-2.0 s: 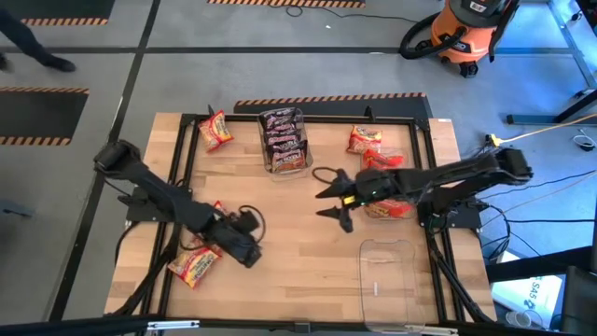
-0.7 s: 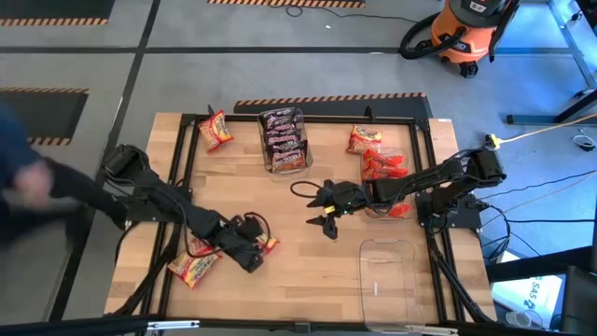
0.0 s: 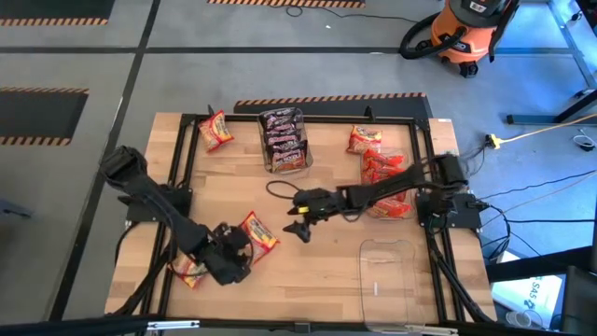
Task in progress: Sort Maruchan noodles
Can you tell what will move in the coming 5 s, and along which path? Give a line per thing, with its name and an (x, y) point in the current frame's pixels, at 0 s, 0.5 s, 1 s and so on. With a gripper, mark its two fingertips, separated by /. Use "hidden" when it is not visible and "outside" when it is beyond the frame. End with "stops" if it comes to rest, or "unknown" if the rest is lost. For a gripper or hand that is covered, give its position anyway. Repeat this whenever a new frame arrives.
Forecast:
red and yellow Maruchan noodle packet: (255, 237) (254, 237) (254, 237) (254, 236) (256, 235) (261, 234) (261, 233) (264, 231) (287, 230) (334, 243) (375, 255)
robot's left gripper: (246, 247)/(251, 257) (243, 253)/(248, 263) (247, 248)/(252, 258) (244, 247)/(249, 257) (245, 246)/(250, 256) (255, 242)/(259, 252) (257, 241)/(262, 251) (253, 247)/(257, 257) (253, 248)/(258, 257) (255, 246)/(260, 256) (257, 246)/(262, 256)
robot's right gripper: (283, 229)/(288, 214) (263, 232)/(268, 220) (262, 232)/(268, 221) (260, 232)/(266, 222) (261, 235)/(268, 226) (258, 240)/(264, 230) (257, 242)/(260, 235) (260, 237)/(261, 233) (287, 238)/(287, 232) (340, 246)/(339, 239) (380, 268)/(379, 260)

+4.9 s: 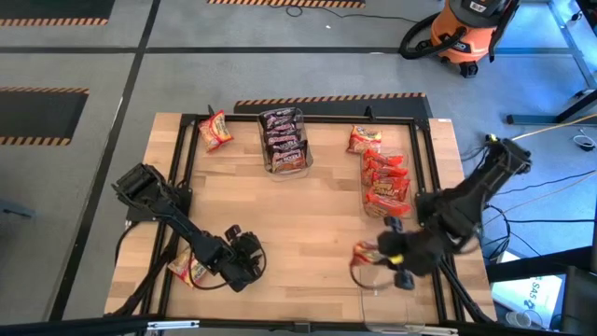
red and yellow Maruchan noodle packet: (372, 254) (387, 259) stops
red and yellow Maruchan noodle packet: (192, 264) (192, 264) (192, 264) (192, 264) (192, 264) (192, 264) (192, 264) (193, 265) (198, 266) (209, 267) (247, 250)
robot's left gripper: (257, 246)/(262, 256) (258, 246)/(263, 256) (260, 242)/(266, 252) (264, 242)/(269, 252) (264, 243)/(269, 253) (264, 244)/(269, 254) (266, 243)/(270, 253) (229, 261)/(235, 269) (191, 257)/(195, 267) (197, 258)/(198, 270) (246, 241)/(253, 249)
robot's right gripper: (373, 263)/(372, 255) (386, 269)/(386, 262) (382, 264)/(382, 257) (380, 263)/(381, 254) (386, 265)/(386, 251) (389, 257)/(390, 245) (382, 257)/(384, 244) (343, 238)/(347, 225) (320, 238)/(325, 218) (314, 246)/(317, 226) (305, 244)/(310, 226)

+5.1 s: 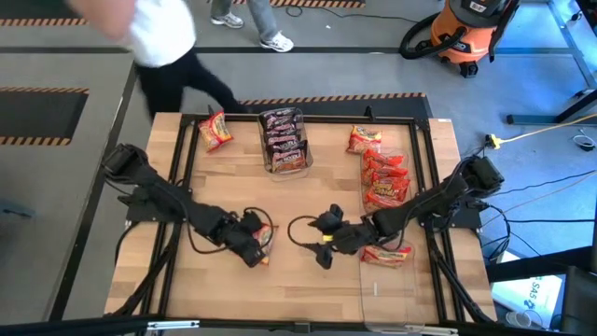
red and yellow Maruchan noodle packet: (258, 244) (258, 242) (268, 248) (276, 252) (279, 254) (281, 256) (283, 256) (287, 253) (328, 264) (375, 270) (384, 271)
robot's left gripper: (253, 239)/(259, 247) (244, 237)/(247, 248) (256, 247)/(260, 257) (266, 254)/(269, 263) (261, 254)/(264, 264) (268, 253)/(271, 263) (273, 256)/(276, 266) (268, 265)/(268, 277) (267, 267)/(268, 279) (272, 262)/(273, 273) (275, 260)/(276, 271)
robot's right gripper: (302, 244)/(308, 226) (282, 247)/(290, 235) (277, 250)/(285, 240) (276, 251)/(284, 241) (283, 257)/(290, 246) (277, 258)/(285, 247) (274, 259)/(277, 250) (281, 255)/(281, 251) (322, 262)/(321, 258) (380, 285)/(379, 280) (380, 275)/(380, 270)

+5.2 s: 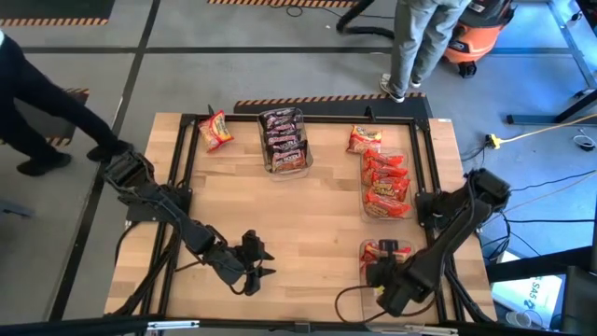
robot's left gripper: (274, 260)/(276, 271) (274, 260)/(276, 271) (274, 260)/(276, 271) (274, 260)/(276, 271) (280, 248)/(281, 260) (268, 222)/(270, 232) (260, 216)/(263, 226) (262, 214)/(264, 225) (262, 217)/(264, 227) stops
robot's right gripper: (376, 272)/(376, 268) (379, 274)/(379, 264) (380, 265)/(380, 251) (374, 266)/(374, 252) (343, 207)/(345, 194) (340, 148)/(347, 140) (355, 132)/(355, 132) (342, 140)/(343, 140) (347, 145)/(347, 145) (354, 143)/(355, 143) (353, 144)/(354, 144)

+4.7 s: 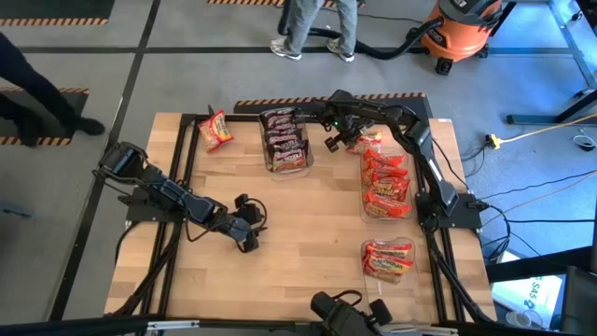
red and yellow Maruchan noodle packet: (365, 141) (362, 141) (359, 141) (359, 141) (359, 141) (359, 141) (360, 142) (363, 142) (367, 143) (362, 142) (351, 142)
robot's right gripper: (355, 143)/(355, 143) (352, 145)/(353, 144) (341, 142)/(341, 142) (348, 133)/(349, 132) (349, 141)/(356, 134) (345, 148)/(350, 142) (336, 133)/(337, 133) (353, 139)/(354, 139) (357, 140)/(357, 140) (354, 144)/(354, 143) (337, 139)/(338, 139)

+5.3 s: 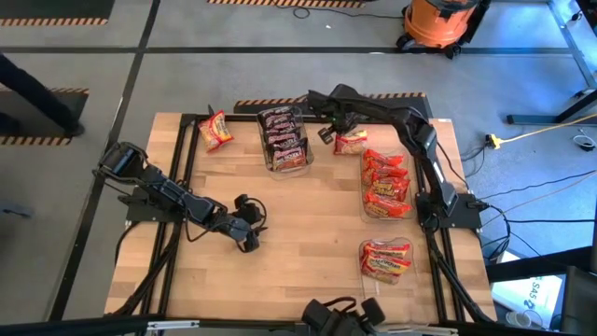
red and yellow Maruchan noodle packet: (351, 143) (348, 146) (339, 162) (328, 182) (318, 203) (307, 223) (292, 227) (288, 238) stops
robot's left gripper: (265, 218)/(268, 228) (265, 218)/(268, 228) (266, 219)/(269, 228) (267, 220)/(270, 230) (270, 235)/(271, 245) (287, 231)/(289, 242) (276, 221)/(281, 230) (268, 230)/(271, 240) (280, 243)/(283, 254) stops
robot's right gripper: (346, 132)/(347, 132) (351, 143)/(351, 142) (337, 162)/(337, 161) (321, 201)/(321, 201) (282, 230)/(282, 230) (315, 193)/(316, 192) (312, 229)/(312, 228) (297, 221)/(297, 220) (289, 230)/(293, 219) (292, 239)/(297, 227) (285, 248)/(289, 238)

